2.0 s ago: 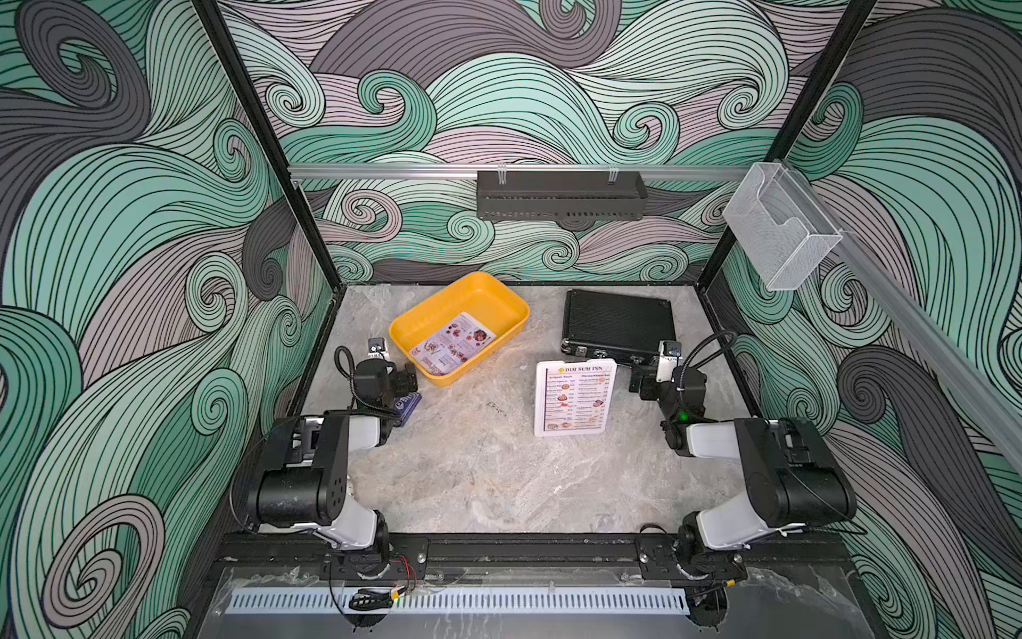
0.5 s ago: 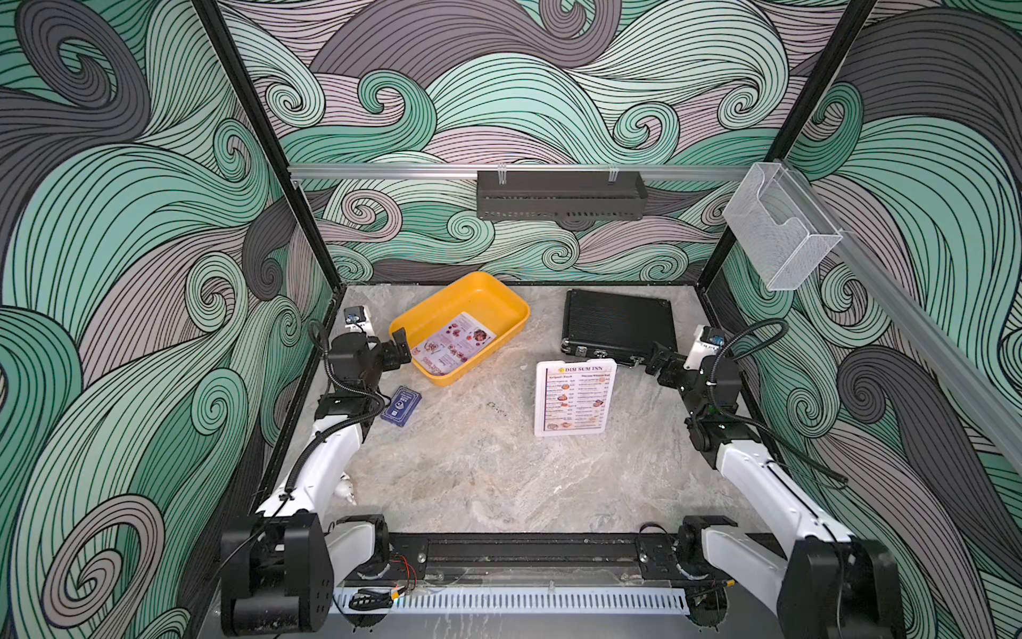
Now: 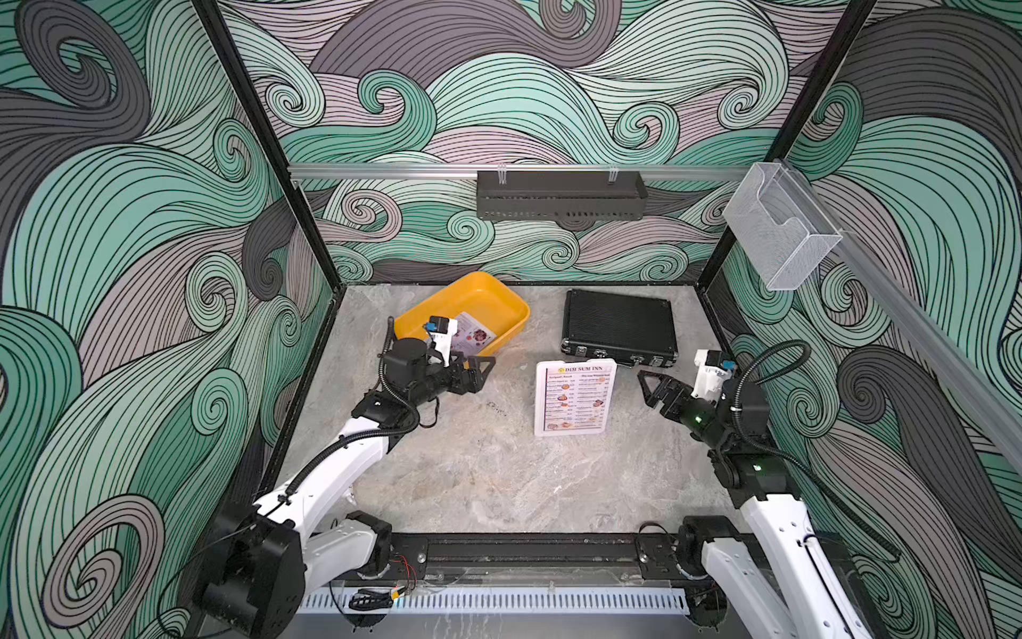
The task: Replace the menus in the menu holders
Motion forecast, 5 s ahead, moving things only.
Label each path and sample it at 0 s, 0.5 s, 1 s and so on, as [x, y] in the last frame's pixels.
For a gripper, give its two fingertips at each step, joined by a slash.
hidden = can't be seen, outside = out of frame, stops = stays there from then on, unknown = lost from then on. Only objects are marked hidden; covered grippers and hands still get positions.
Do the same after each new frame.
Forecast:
clear acrylic menu holder: [573, 398] [573, 398] [573, 398] [572, 402] [563, 405] [557, 406] [557, 406] [556, 405] stops
robot's left gripper: [463, 355]/[492, 360] [515, 374]/[536, 386] [534, 380]/[548, 393] [551, 389]/[558, 401] [551, 402]/[558, 417] [505, 377]/[523, 388] [507, 372]/[533, 369] [521, 369]/[542, 364] [539, 365]/[555, 361] [545, 371]/[558, 367] [553, 378]/[563, 376]
robot's right gripper: [640, 374]/[666, 385] [608, 354]/[625, 360] [618, 367]/[638, 376] [625, 405]/[639, 416] [585, 376]/[597, 384] [583, 372]/[601, 383] [587, 385]/[607, 394] [581, 383]/[601, 391] [567, 372]/[585, 379] [578, 371]/[597, 378] [583, 378]/[603, 385]

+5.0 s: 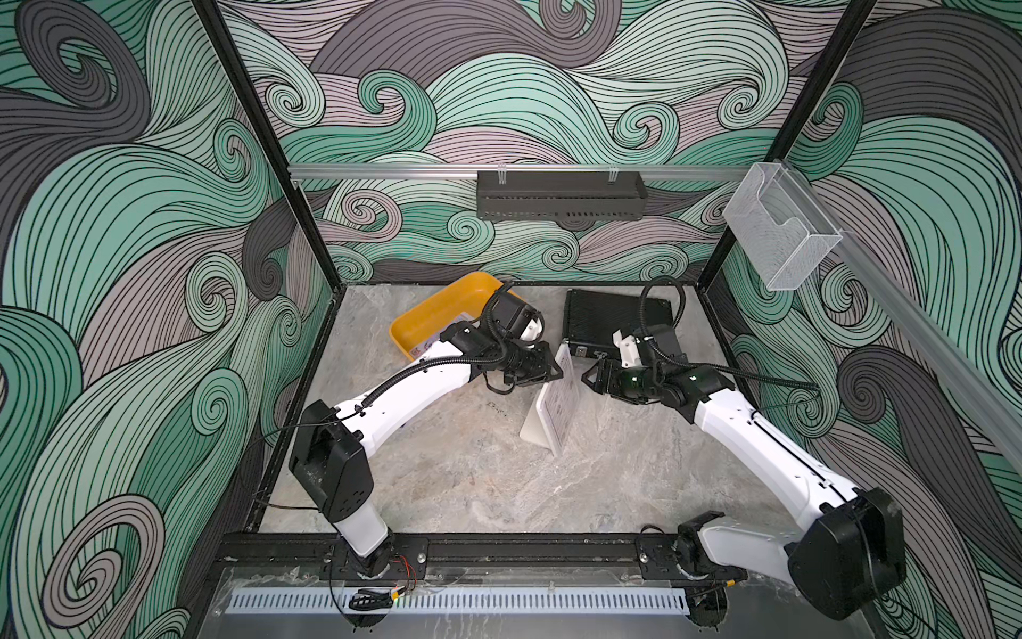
robot's left gripper: [553, 378]/[563, 376] [560, 378]/[567, 376] [555, 373]/[566, 370] [556, 371]/[567, 369] [554, 358]/[567, 355] [545, 372]/[555, 371] [555, 376]/[560, 375] [558, 376]/[560, 376] [558, 374]/[560, 373] [564, 370]/[569, 369] [542, 367]/[561, 364]
robot's right gripper: [583, 378]/[603, 385] [584, 381]/[605, 388] [584, 381]/[605, 388] [583, 383]/[603, 390] [577, 386]/[596, 391] [573, 387]/[592, 393] [568, 387]/[587, 393] stops

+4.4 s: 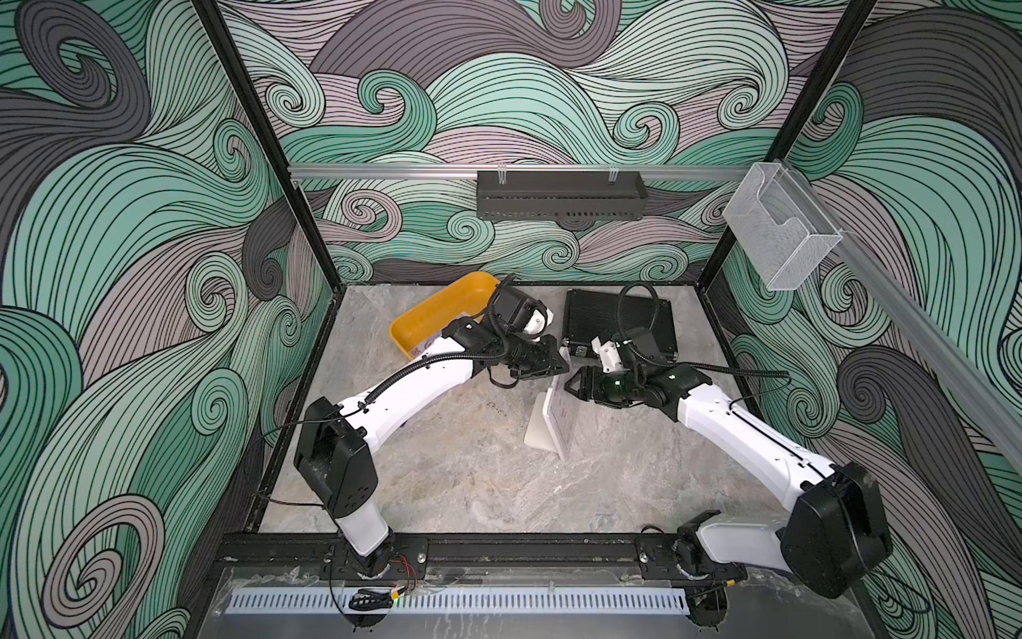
clear acrylic menu holder: [551, 407] [551, 407] [551, 407] [551, 407] [551, 407] [550, 409] [543, 412] [540, 414] [540, 414] [543, 398] [546, 385]
white dim sum menu sheet: [560, 403] [560, 403] [560, 403] [560, 403] [560, 403] [560, 405] [550, 407] [546, 407] [546, 407] [548, 387] [550, 373]
robot's left gripper: [563, 371]/[569, 369] [544, 364]/[562, 361] [553, 380]/[565, 378] [553, 377]/[563, 375] [557, 378]/[564, 377] [560, 381]/[566, 379] [570, 377]/[574, 376] [532, 360]/[543, 358] [496, 366]/[507, 361] [495, 382]/[505, 376] [478, 370]/[491, 363]
robot's right gripper: [566, 387]/[585, 392] [565, 387]/[585, 393] [564, 388]/[584, 394] [564, 389]/[584, 394] [564, 389]/[584, 394] [563, 390]/[583, 396] [562, 391]/[582, 396] [565, 394]/[590, 395] [556, 452]/[581, 428] [564, 417]/[593, 405] [581, 392]/[611, 394]

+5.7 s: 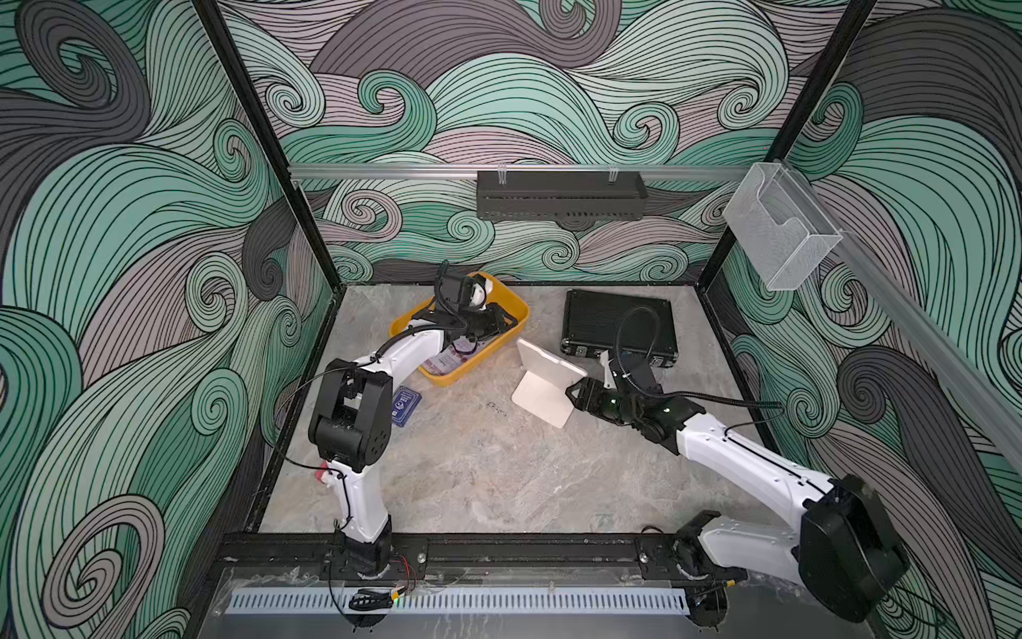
clear acrylic menu holder: [548, 383] [560, 387] [570, 393] stops
white dim sum menu sheet: [551, 371] [560, 374] [567, 384] stops
robot's left gripper: [510, 326]/[518, 323] [527, 365]/[534, 364] [542, 405]/[550, 406] [551, 421]/[561, 422] [552, 388]/[564, 387] stops
robot's right gripper: [567, 391]/[586, 399] [578, 371]/[595, 381] [580, 376]/[598, 386] [596, 377]/[615, 388] [597, 357]/[608, 365] [580, 362]/[590, 370] [576, 358]/[586, 366] [574, 351]/[583, 359] [590, 364]/[600, 370] [590, 365]/[598, 368] [587, 363]/[592, 365]

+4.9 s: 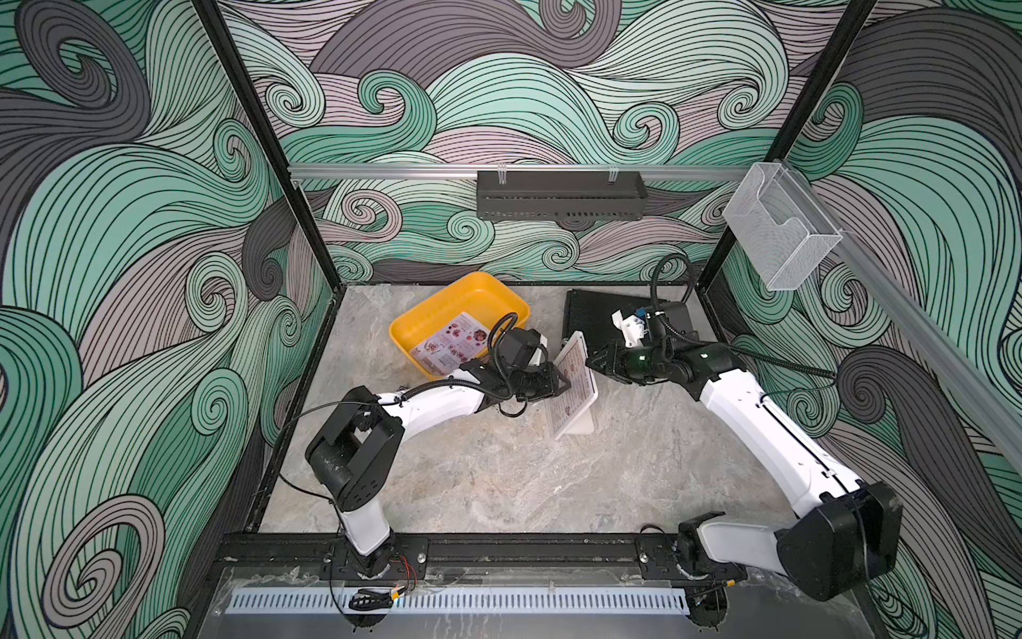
white dim sum menu sheet: [570, 385] [570, 387] [570, 387] [572, 388] [573, 386] [581, 374] [608, 345] [535, 381] [465, 479] [449, 503] [449, 484]
robot's left gripper: [559, 389]/[570, 386] [560, 389]/[570, 386] [560, 389]/[570, 386] [560, 389]/[571, 386] [560, 389]/[571, 386] [559, 389]/[570, 386] [515, 359]/[527, 355] [419, 339]/[434, 332] [338, 365]/[352, 352] [333, 373]/[348, 360] [342, 382]/[357, 370]
robot's right gripper: [587, 363]/[593, 365] [587, 363]/[587, 364] [588, 364]/[588, 364] [588, 365]/[589, 365] [585, 364]/[586, 364] [592, 353]/[593, 353] [626, 325]/[627, 325] [536, 368]/[536, 368] [451, 466]/[451, 466] [444, 454]/[445, 454] [449, 435]/[449, 435]

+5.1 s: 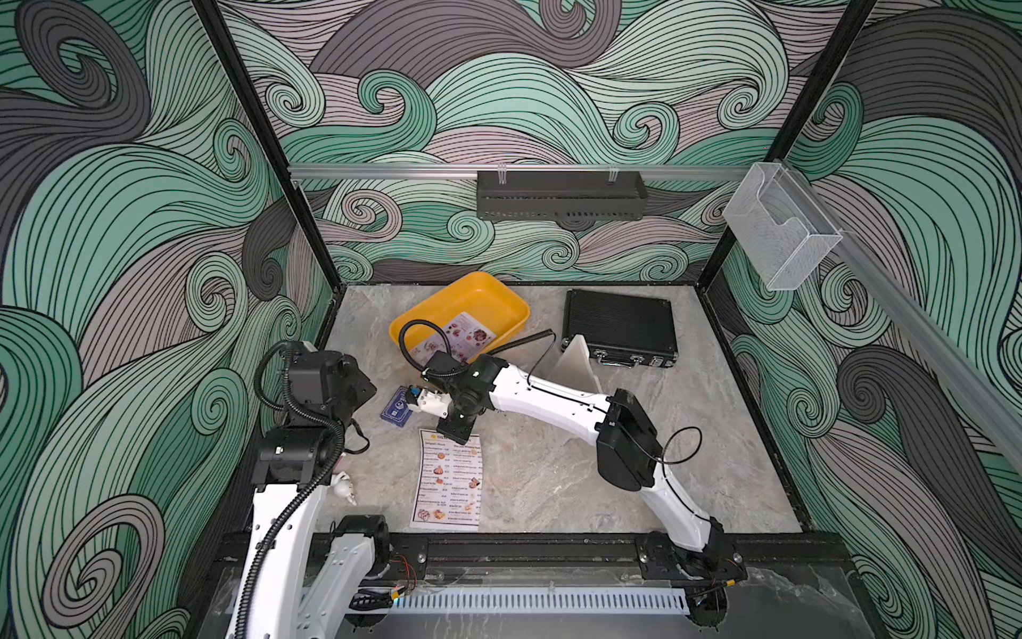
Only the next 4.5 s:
robot's left gripper: [344, 383]/[358, 371] [350, 385]/[365, 372] [388, 382]/[412, 359] [408, 372]/[422, 360] [416, 368]/[419, 366] [417, 367]/[420, 365] [421, 368]/[424, 366] [419, 369]/[437, 357] [407, 356]/[424, 344] [412, 354]/[413, 354]
robot's right gripper: [449, 432]/[449, 431] [445, 419]/[451, 403] [475, 372]/[494, 358] [487, 376]/[507, 368] [474, 356]/[495, 352] [466, 351]/[494, 346] [481, 347]/[512, 342] [450, 357]/[478, 355] [440, 364]/[466, 363] [440, 364]/[466, 363]

